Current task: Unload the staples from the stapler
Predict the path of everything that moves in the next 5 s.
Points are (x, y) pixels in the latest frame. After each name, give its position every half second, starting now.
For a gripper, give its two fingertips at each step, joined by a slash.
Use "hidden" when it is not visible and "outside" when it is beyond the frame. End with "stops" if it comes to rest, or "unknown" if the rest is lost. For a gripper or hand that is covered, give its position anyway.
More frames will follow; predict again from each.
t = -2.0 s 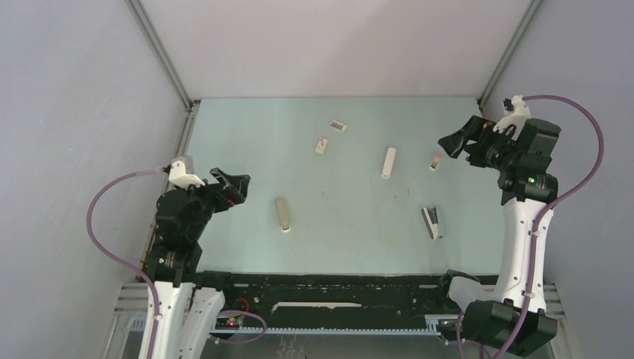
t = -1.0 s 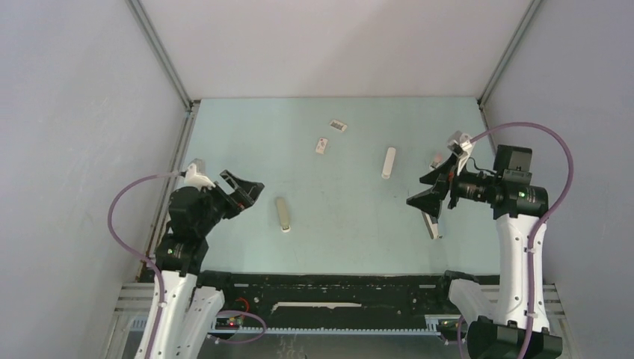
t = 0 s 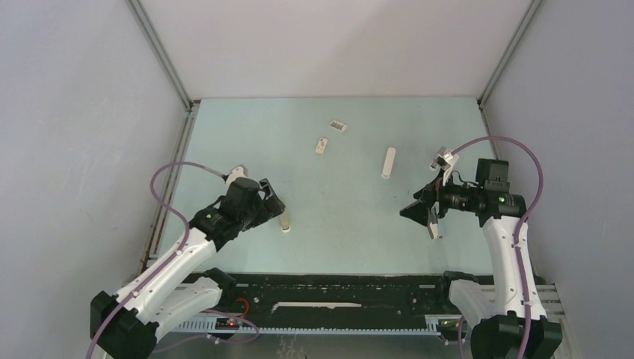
beige stapler: (283, 214) (283, 214) (283, 214) (282, 215) (294, 191) (319, 184) (337, 186) stops
robot's left gripper: (259, 216)/(282, 205) (265, 218)/(287, 207) (271, 220)/(289, 212) (277, 218)/(285, 215) (285, 201)/(293, 199) (305, 194)/(313, 195) (325, 191)/(330, 196) (331, 194)/(335, 201) stops
robot's right gripper: (400, 211)/(413, 196) (397, 216)/(409, 201) (397, 215)/(409, 199) (397, 215)/(409, 199) (386, 222)/(394, 206) (370, 220)/(373, 204) (356, 200)/(355, 179) (347, 204)/(343, 187) (347, 199)/(346, 192) (357, 193)/(355, 185) (358, 193)/(357, 185)

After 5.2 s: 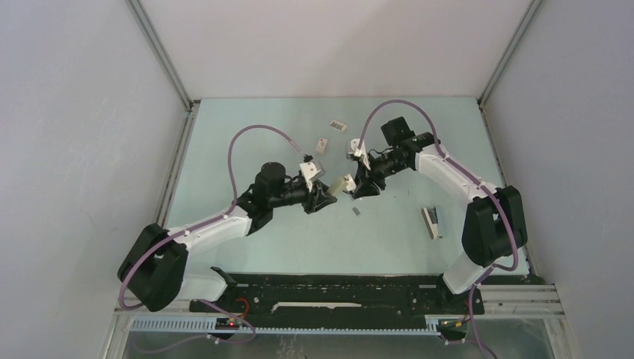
beige stapler: (341, 185) (335, 200) (325, 205) (306, 195) (271, 175) (253, 171) stops
robot's left gripper: (333, 192)/(337, 199) (328, 207)/(331, 213) (319, 211)/(323, 217) (304, 209)/(310, 213) (265, 181)/(273, 179) (245, 175)/(252, 172) (244, 175)/(253, 172) (237, 170)/(257, 165) (226, 165)/(252, 158) (217, 170)/(244, 160) (240, 172)/(261, 165)
robot's right gripper: (352, 196)/(352, 188) (344, 204)/(343, 188) (352, 201)/(352, 181) (363, 201)/(364, 182) (375, 203)/(378, 185) (379, 200)/(383, 183) (386, 196)/(390, 179) (389, 193)/(394, 177) (392, 193)/(398, 176) (398, 193)/(405, 177) (399, 190)/(411, 175)

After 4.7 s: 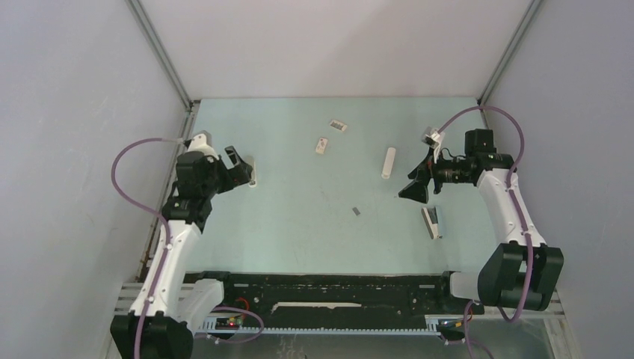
white stapler: (388, 163) (388, 163) (388, 163) (388, 163) (387, 164) (380, 175) (374, 185) (361, 184) (360, 182) stops
robot's left gripper: (224, 176)/(250, 167) (252, 176)/(269, 171) (266, 176)/(281, 172) (269, 177)/(283, 172) (270, 176)/(283, 172) (276, 177)/(289, 174) (292, 176)/(303, 174) (306, 177)/(315, 175) (312, 182)/(322, 180) (296, 164)/(318, 182) (318, 179)/(335, 206)
robot's right gripper: (400, 193)/(408, 176) (399, 181)/(414, 171) (385, 155)/(406, 157) (382, 162)/(398, 164) (386, 161)/(394, 162) (382, 166)/(388, 166) (371, 177)/(376, 177) (361, 173)/(365, 174) stops

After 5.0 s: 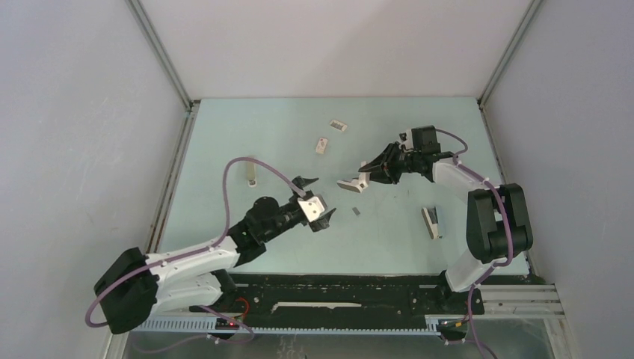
white stapler: (358, 179) (357, 180) (356, 180) (351, 182) (339, 184) (329, 190) (328, 198) (332, 199) stops
robot's left gripper: (319, 179)/(335, 206) (339, 175)/(351, 201) (350, 173)/(359, 193) (351, 176)/(356, 186) (343, 171)/(348, 179) (328, 178)/(333, 186) (334, 196)/(338, 205) (336, 193)/(339, 202) (333, 191)/(338, 200) (333, 190)/(338, 200) (325, 184)/(340, 208)
robot's right gripper: (361, 172)/(364, 177) (360, 175)/(362, 180) (357, 174)/(359, 180) (355, 174)/(357, 180) (351, 165)/(358, 185) (362, 175)/(369, 168) (346, 201)/(338, 177) (342, 210)/(334, 190) (337, 208)/(333, 200) stops

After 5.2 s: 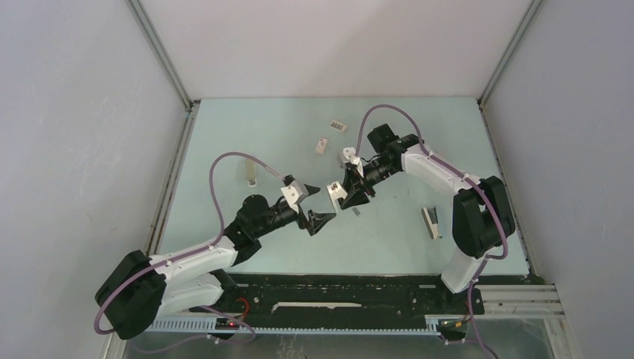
white stapler: (337, 195) (337, 195) (337, 195) (336, 194) (331, 194) (331, 192) (333, 192) (348, 181) (378, 166) (396, 155) (397, 147)
robot's left gripper: (321, 189)/(335, 212) (330, 199)/(338, 212) (334, 199)/(338, 206) (326, 201)/(329, 206) (316, 195)/(319, 201) (315, 198)/(317, 203) (325, 193)/(333, 205) (298, 173)/(317, 192) (282, 174)/(306, 185) stops
robot's right gripper: (341, 206)/(338, 199) (340, 207)/(337, 199) (340, 209)/(337, 201) (345, 205)/(343, 197) (346, 199)/(345, 191) (343, 204)/(342, 197) (337, 206)/(336, 200) (348, 197)/(348, 191) (387, 174)/(391, 170) (401, 171)/(407, 168) (400, 157)/(406, 154)

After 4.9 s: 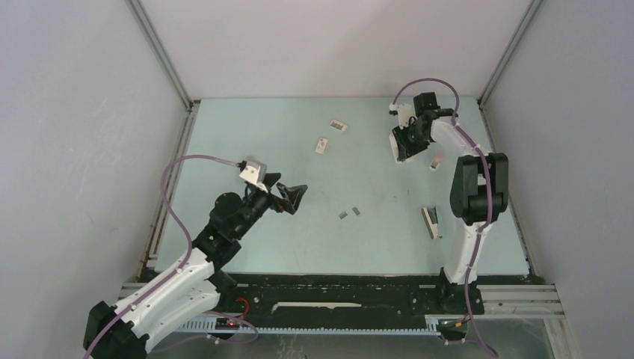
robot's left gripper: (281, 174)/(305, 184) (282, 173)/(306, 184) (284, 175)/(307, 185) (285, 175)/(308, 185) (286, 167)/(310, 173) (321, 149)/(341, 164) (343, 142)/(359, 156) (344, 145)/(359, 157) (341, 143)/(357, 153) (338, 155)/(354, 168) (314, 138)/(336, 152)
robot's right gripper: (401, 159)/(407, 156) (397, 154)/(403, 151) (395, 151)/(401, 148) (391, 152)/(404, 146) (402, 133)/(422, 124) (404, 140)/(426, 131) (413, 142)/(436, 134) (419, 140)/(442, 132) (425, 137)/(448, 131) (420, 146)/(442, 138) (428, 170)/(448, 163)

